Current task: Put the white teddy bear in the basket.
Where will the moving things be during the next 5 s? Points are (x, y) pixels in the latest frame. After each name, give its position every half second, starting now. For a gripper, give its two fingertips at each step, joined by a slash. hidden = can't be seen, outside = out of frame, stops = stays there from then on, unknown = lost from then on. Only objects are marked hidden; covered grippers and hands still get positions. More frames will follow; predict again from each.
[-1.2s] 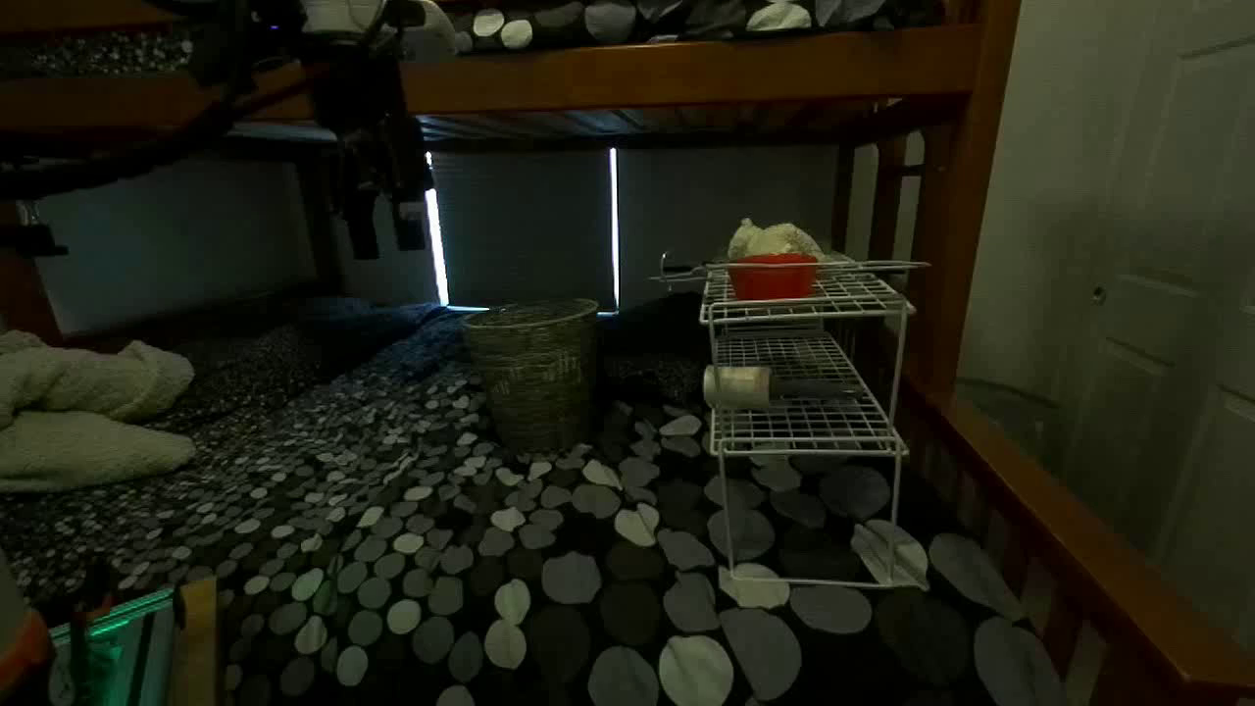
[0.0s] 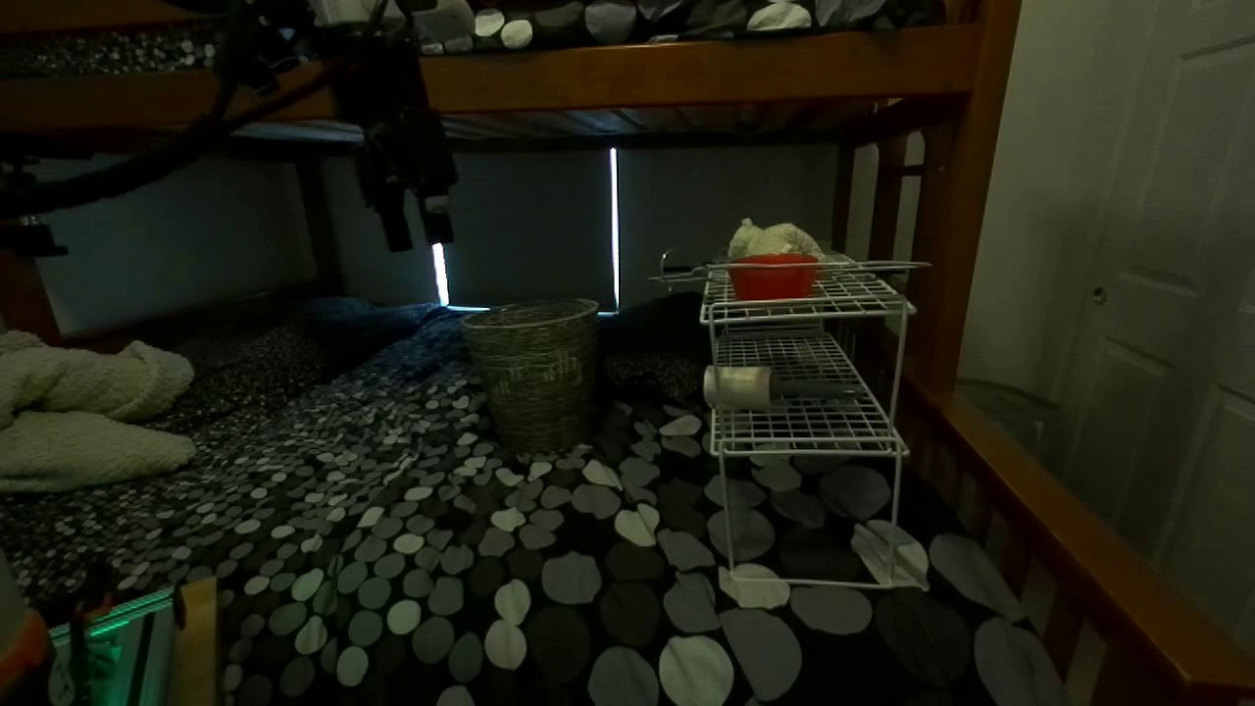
gripper: (444, 244)/(405, 251) (616, 203)/(569, 199) (662, 188)/(610, 178) (665, 181)/(610, 173) (737, 161)/(671, 175) (811, 154)/(741, 176) (789, 167)/(724, 188) (808, 213)/(753, 239) (806, 226)/(756, 249) (789, 255)/(770, 263) (791, 224)/(785, 227)

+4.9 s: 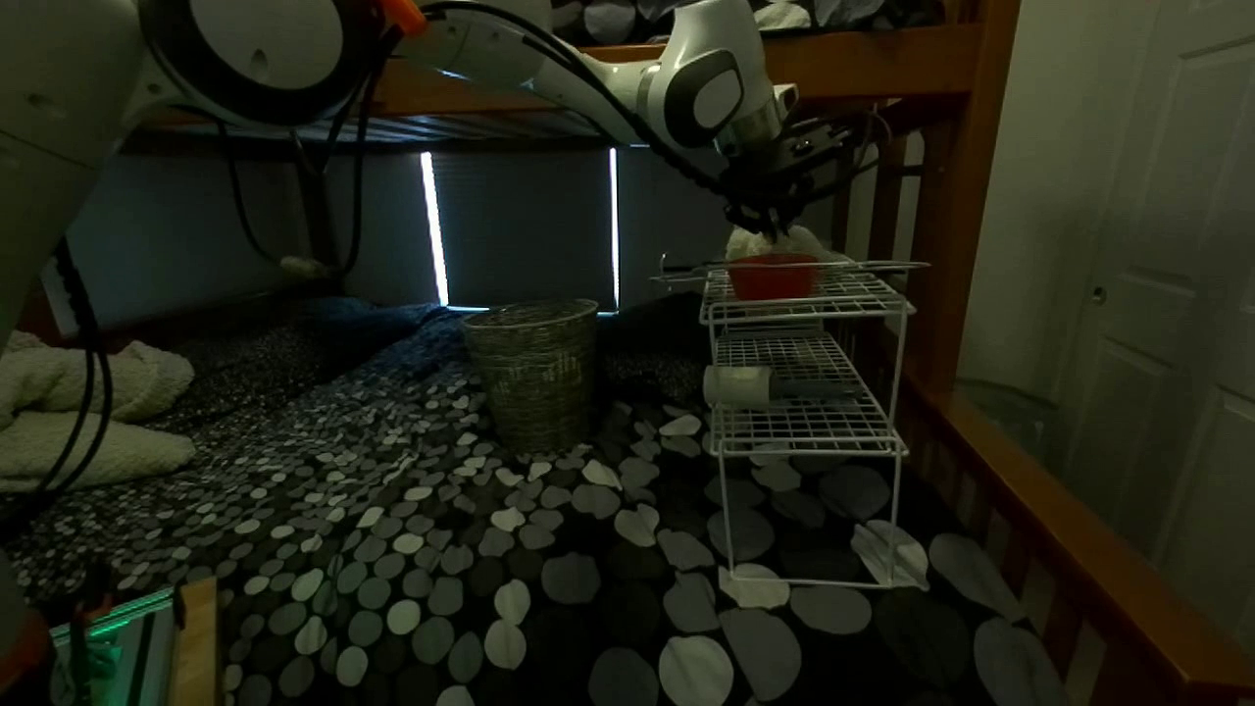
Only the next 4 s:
white teddy bear: (777, 253) (752, 204) (672, 193) (610, 202) (582, 214) (550, 222) (527, 255) (520, 312) hidden
gripper: (787, 242)/(780, 245) (780, 183)/(774, 186) (680, 159)/(674, 161) (611, 190)/(605, 191) (609, 194)/(602, 195) (562, 213)/(556, 213) (526, 215)/(521, 215) (545, 223)/(515, 223) (604, 219)/(551, 220)

